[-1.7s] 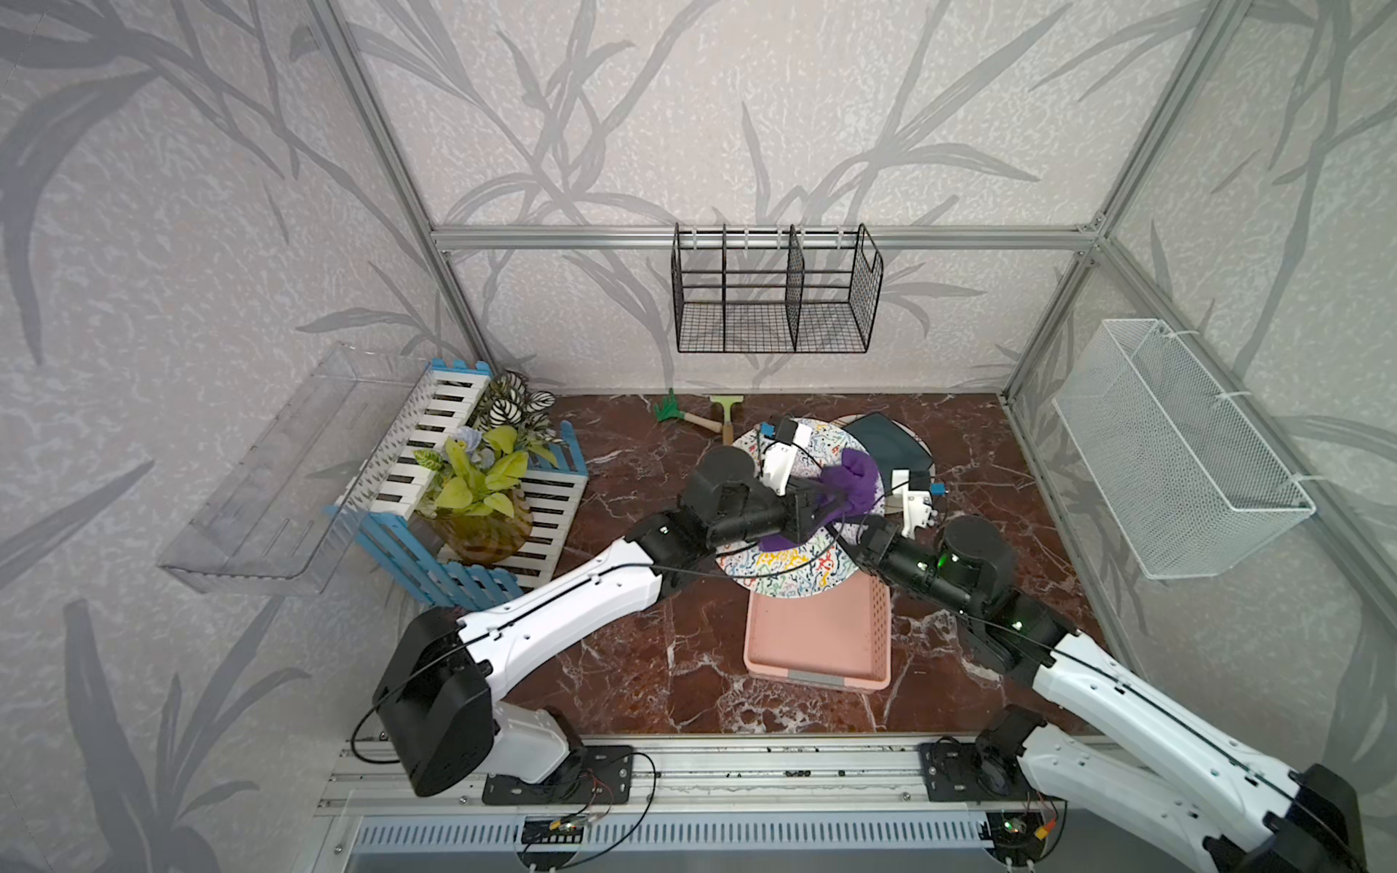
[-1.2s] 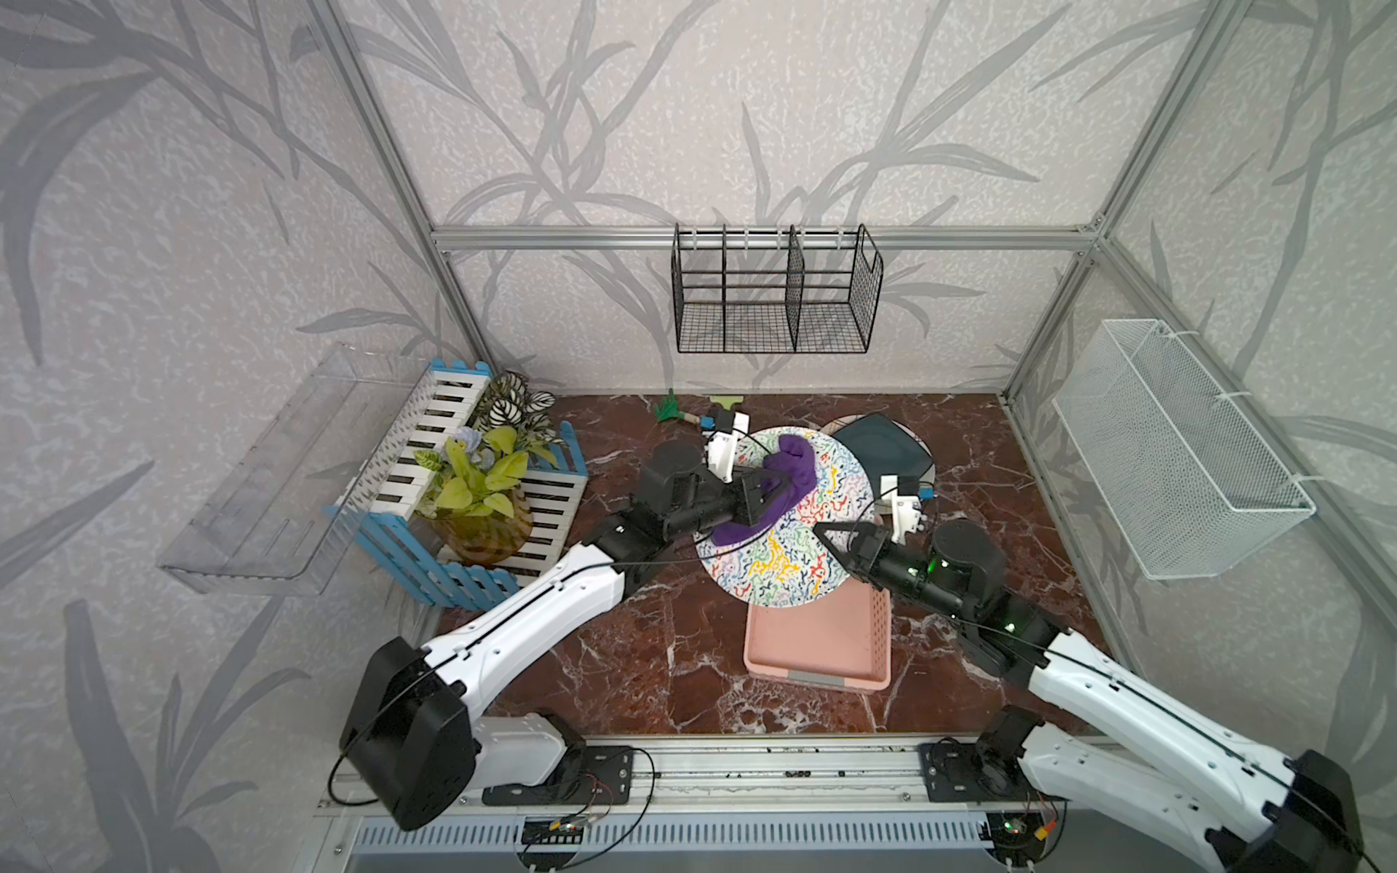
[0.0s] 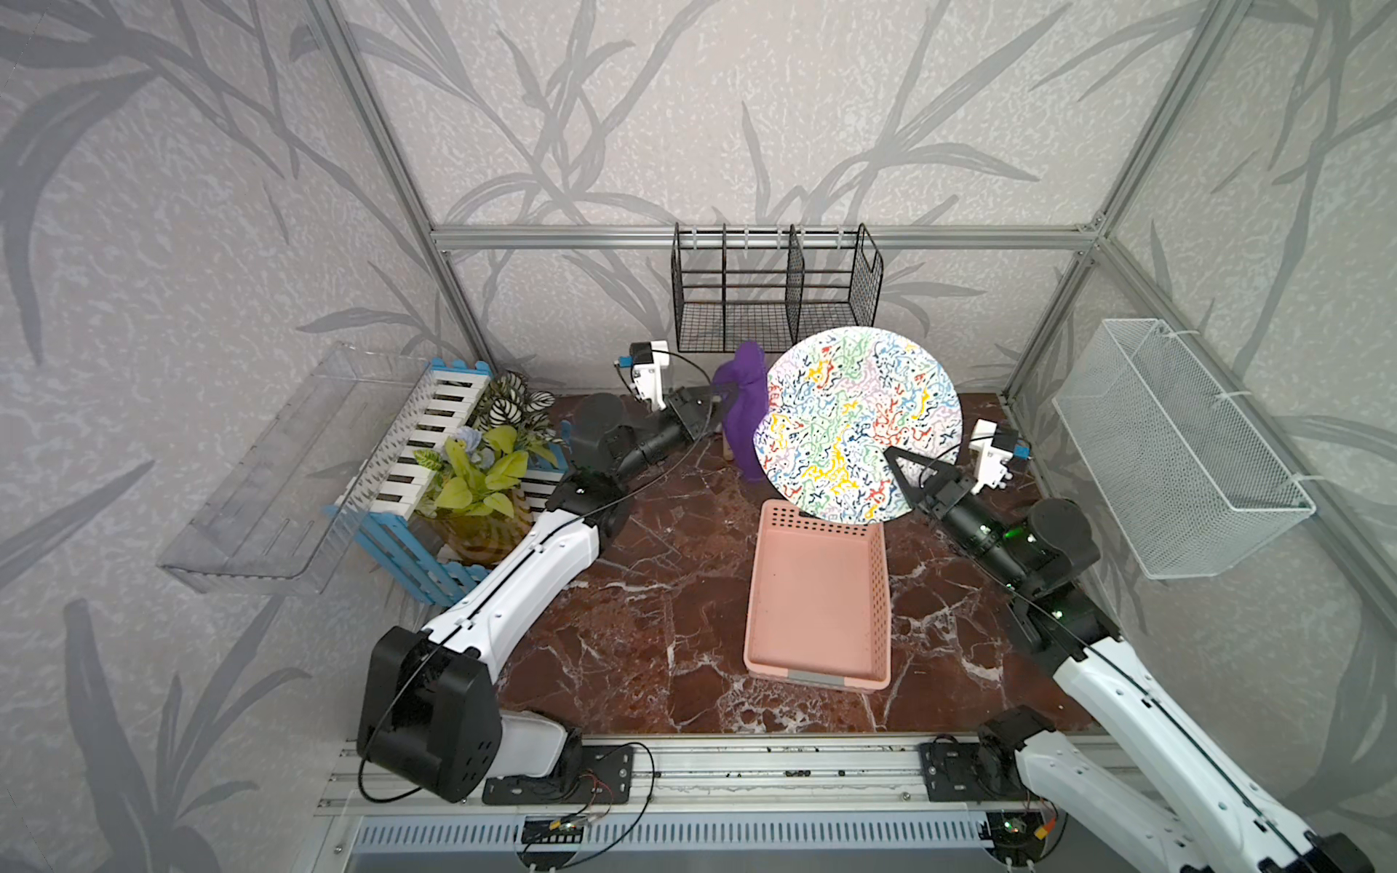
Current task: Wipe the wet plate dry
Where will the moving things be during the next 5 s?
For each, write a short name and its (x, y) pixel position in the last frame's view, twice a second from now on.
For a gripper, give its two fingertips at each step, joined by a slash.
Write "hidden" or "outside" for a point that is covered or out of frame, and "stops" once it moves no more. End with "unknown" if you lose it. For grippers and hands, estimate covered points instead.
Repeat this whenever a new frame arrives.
colorful patterned plate: (858, 426) (809, 370) (816, 337) (808, 354) (834, 338) (798, 388) (749, 443) (731, 452) (810, 393) (839, 370) (855, 329)
purple cloth: (747, 410) hidden (770, 379) (739, 375) (747, 452) (744, 450) (736, 437) (733, 397) (738, 436) (753, 417) (761, 407)
left gripper: (738, 386)/(740, 395) (738, 394)/(742, 402) (743, 341)/(747, 348) (731, 348)/(735, 355) (757, 419)/(761, 428) (761, 426)/(763, 434) (760, 415)/(762, 423) (762, 371)/(764, 380) (753, 419)/(755, 428) (764, 393)/(766, 402) (738, 367)/(741, 375)
right gripper: (884, 450)/(888, 458) (845, 402)/(849, 413) (850, 376)/(854, 387) (841, 388)/(846, 399) (859, 369)/(863, 380) (821, 408)/(825, 418) (773, 452)/(777, 460) (762, 456)/(766, 465) (838, 408)/(842, 417) (867, 396)/(871, 405) (885, 366)/(889, 377)

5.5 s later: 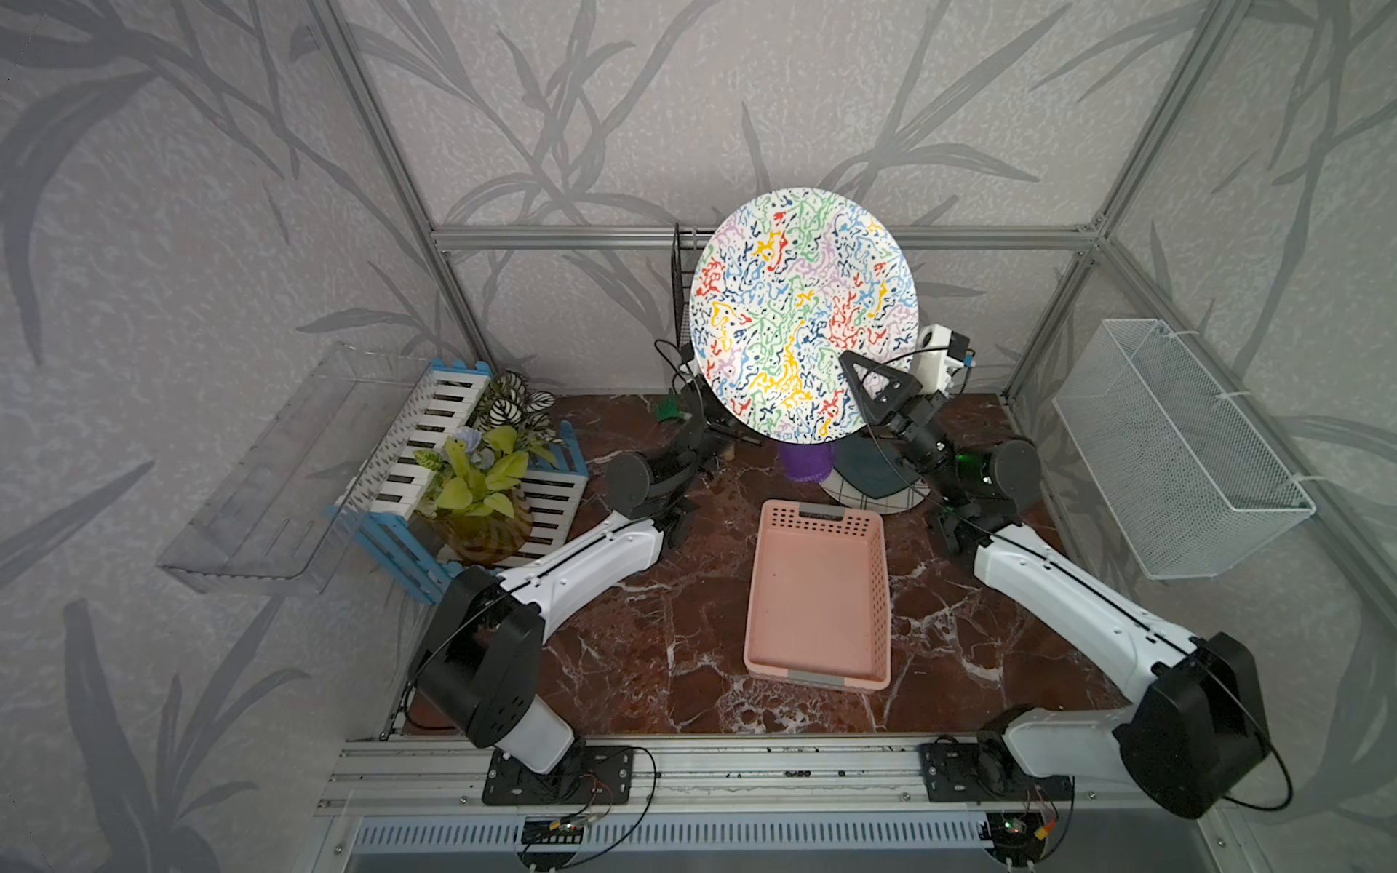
colorful patterned plate: (803, 314) (773, 356) (835, 295) (827, 285) (834, 353) (789, 405) (927, 410) (926, 433) (876, 432) (870, 451) (871, 460)
purple cloth: (799, 408) hidden (790, 382) (781, 396) (751, 390) (798, 421) (720, 434) (724, 472) (718, 476) (718, 480) (696, 495)
left gripper: (760, 367)/(764, 375) (729, 354)/(736, 360) (770, 346)/(774, 355) (762, 358)/(767, 367) (752, 356)/(756, 364) (825, 388)/(827, 397) (731, 410)/(734, 419) (728, 443)/(730, 452) (725, 448)/(727, 456) (725, 449)/(727, 458) (700, 467)/(702, 475)
right gripper: (840, 354)/(845, 364) (816, 391)/(821, 402) (868, 338)/(872, 349) (858, 329)/(862, 340) (860, 380)/(864, 391) (827, 427)/(830, 438) (943, 434)/(945, 445) (938, 451)/(941, 459) (892, 445)/(894, 453) (887, 464)/(889, 473) (907, 460)/(913, 476)

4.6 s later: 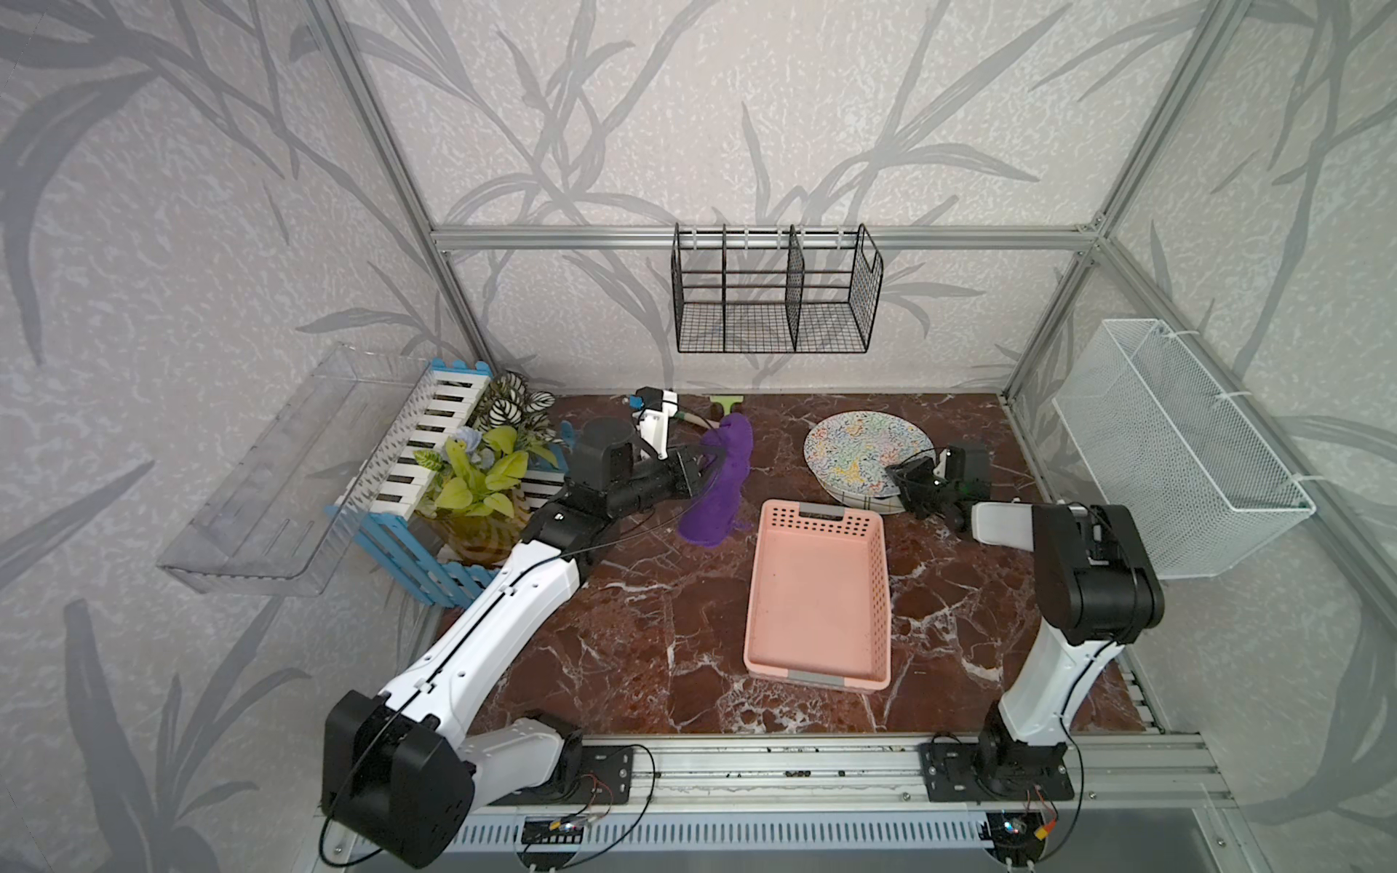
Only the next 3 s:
purple cloth: (718, 480) (692, 498) (701, 546) stops
left gripper: (725, 450)/(727, 458) (696, 469)/(698, 478) (713, 504)/(712, 527) (644, 506)/(663, 528) (581, 505)/(619, 515) (563, 505)/(607, 510) (570, 509)/(613, 513)
right gripper: (886, 467)/(888, 476) (910, 458)/(917, 476) (949, 475)/(949, 496) (951, 505)/(944, 528) (936, 515)/(928, 539) stops

